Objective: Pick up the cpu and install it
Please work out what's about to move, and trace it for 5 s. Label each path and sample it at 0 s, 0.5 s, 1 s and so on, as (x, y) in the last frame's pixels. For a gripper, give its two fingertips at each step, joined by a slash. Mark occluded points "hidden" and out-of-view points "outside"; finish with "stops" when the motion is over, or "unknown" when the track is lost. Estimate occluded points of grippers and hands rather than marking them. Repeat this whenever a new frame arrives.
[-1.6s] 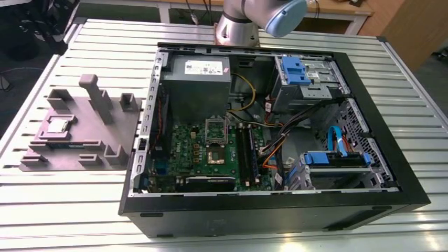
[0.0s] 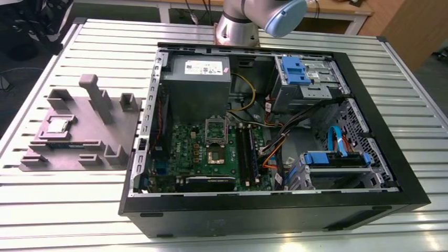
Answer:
gripper: (59, 57)/(59, 57) (57, 57)/(57, 57) (56, 57)/(56, 57) (55, 57)/(55, 57) (53, 57)/(53, 57) (51, 57)/(51, 57) (50, 57)/(50, 57) (49, 57)/(49, 57) (47, 57)/(47, 57) stops

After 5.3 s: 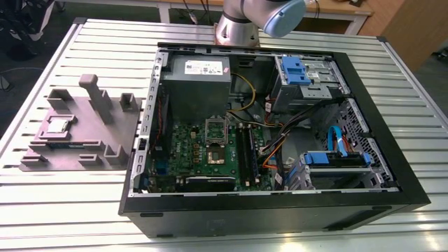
gripper: (44, 57)/(44, 57) (43, 57)/(42, 57) (40, 57)/(39, 57) (38, 57)/(38, 57) (37, 57)/(37, 57) (35, 57)/(35, 57) (34, 57)/(34, 57) (33, 57)/(33, 57) (31, 57)/(31, 57) stops

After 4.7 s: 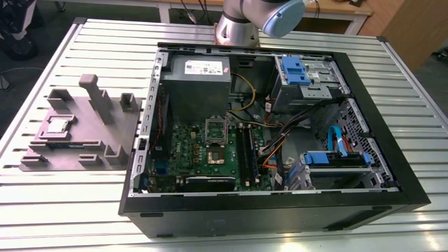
gripper: (29, 57)/(29, 57) (28, 57)/(28, 57) (26, 57)/(26, 57) (25, 57)/(25, 57) (24, 57)/(24, 57) (22, 57)/(22, 57) (19, 57)/(19, 57) (18, 57)/(18, 57) (17, 57)/(17, 57) stops

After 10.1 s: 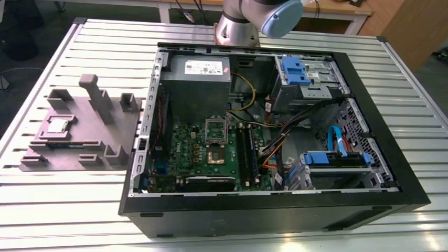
gripper: (4, 57)/(4, 57) (4, 57)/(4, 57) (4, 57)/(4, 57) (6, 57)/(3, 57) (9, 58)/(1, 58) (15, 60)/outside (22, 63)/outside (26, 68)/outside (28, 75)/outside (30, 78)/(1, 78) (31, 79)/(1, 79)

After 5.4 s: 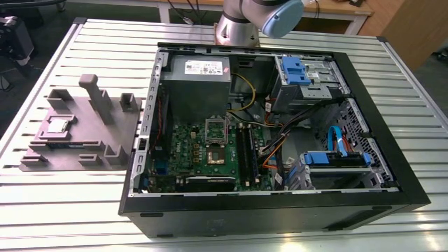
gripper: (33, 80)/(4, 80) (35, 82)/(6, 83) (35, 83)/(6, 83) (35, 83)/(6, 83) (36, 83)/(7, 83) (39, 86)/(10, 86) (41, 89)/(13, 89) stops

